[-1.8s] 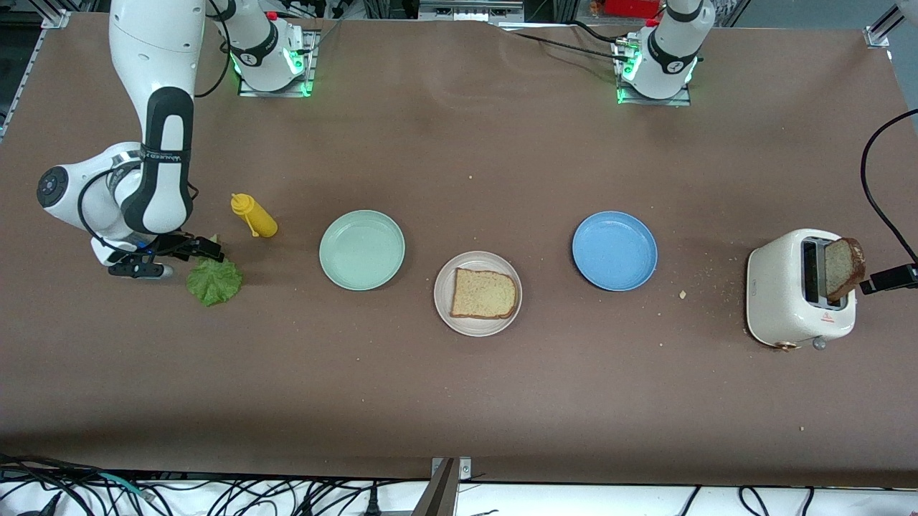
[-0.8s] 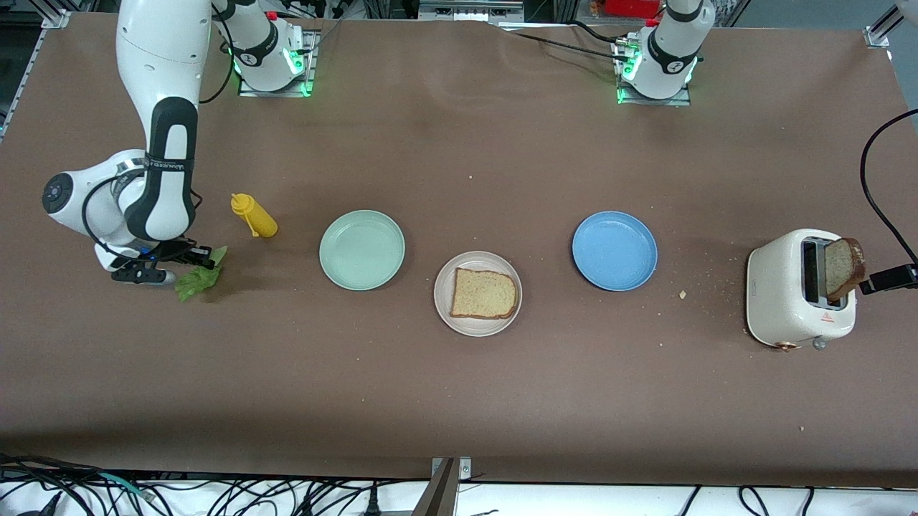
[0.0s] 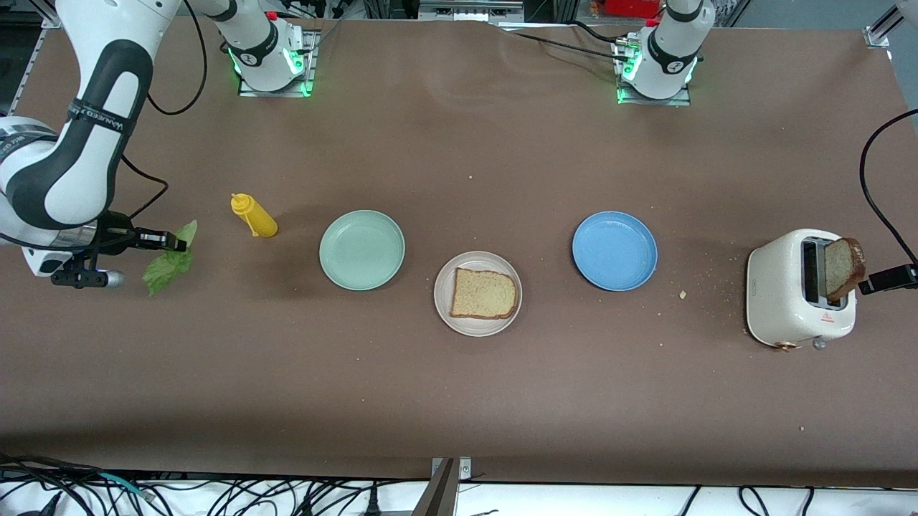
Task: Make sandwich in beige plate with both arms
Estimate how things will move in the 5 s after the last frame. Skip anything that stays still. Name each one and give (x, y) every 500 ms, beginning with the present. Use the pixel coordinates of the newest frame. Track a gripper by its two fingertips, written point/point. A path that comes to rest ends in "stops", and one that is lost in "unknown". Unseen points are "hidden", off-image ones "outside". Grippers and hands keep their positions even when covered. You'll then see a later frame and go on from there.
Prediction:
green lettuce leaf: (171, 261) (229, 262) (332, 266) (409, 271) (443, 280) (464, 293) (468, 294) stops
robot's left gripper: (863, 288)/(910, 283) (863, 288)/(910, 283) (863, 288)/(910, 283) (862, 288)/(910, 283) (862, 288)/(909, 283) (856, 290)/(902, 284) (847, 285)/(892, 279) (838, 277)/(882, 274) (832, 273)/(861, 272) (847, 273)/(853, 273) (871, 278)/(876, 278)
robot's right gripper: (182, 246)/(183, 246) (241, 243)/(243, 244) (351, 248)/(352, 248) (428, 258)/(430, 259) (464, 270)/(465, 271) (482, 286)/(483, 287) (494, 284)/(495, 285) (489, 284)/(493, 289) (467, 274)/(487, 298) (381, 238)/(415, 264) (254, 235)/(297, 255)

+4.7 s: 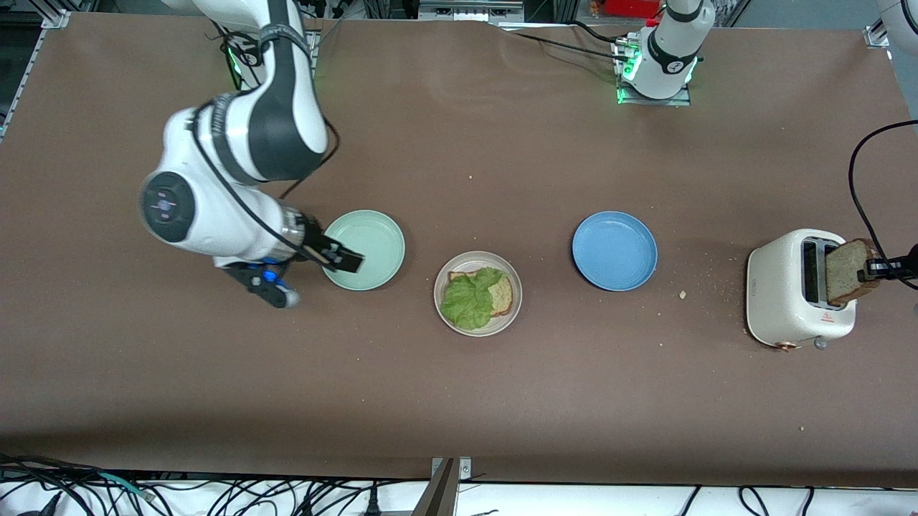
slice of bread: (851, 271) (847, 273) (843, 275) (729, 282) (606, 299) (541, 300) (487, 293) (468, 285) (475, 282) (481, 286) (482, 287)
robot's left gripper: (860, 276)/(866, 276) (877, 279)/(882, 279) (872, 274)/(877, 275) (756, 279)/(759, 281) (618, 303)/(619, 303) (563, 308)/(564, 308) (504, 297)/(506, 298) (476, 288)/(478, 289) (490, 286)/(492, 287) (511, 300)/(524, 305) (588, 339)/(600, 341)
robot's right gripper: (324, 234)/(361, 258) (215, 237)/(261, 253) (155, 247)/(208, 258) (136, 247)/(191, 252) (129, 244)/(180, 250) (142, 208)/(190, 219) (127, 192)/(175, 204) (125, 193)/(174, 204) (98, 194)/(149, 206) stops

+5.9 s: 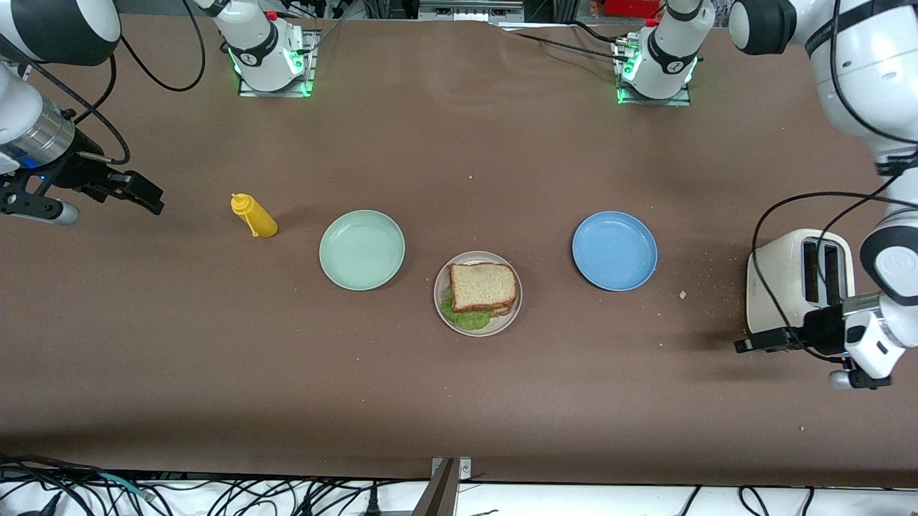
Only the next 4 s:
robot's left gripper: (736, 347)/(763, 347) (734, 326)/(780, 328) (740, 304)/(785, 305) (741, 283)/(785, 284) (766, 297)/(816, 300) (745, 251)/(794, 253) (761, 231)/(815, 233) (774, 235)/(832, 236) (777, 237)/(832, 235)

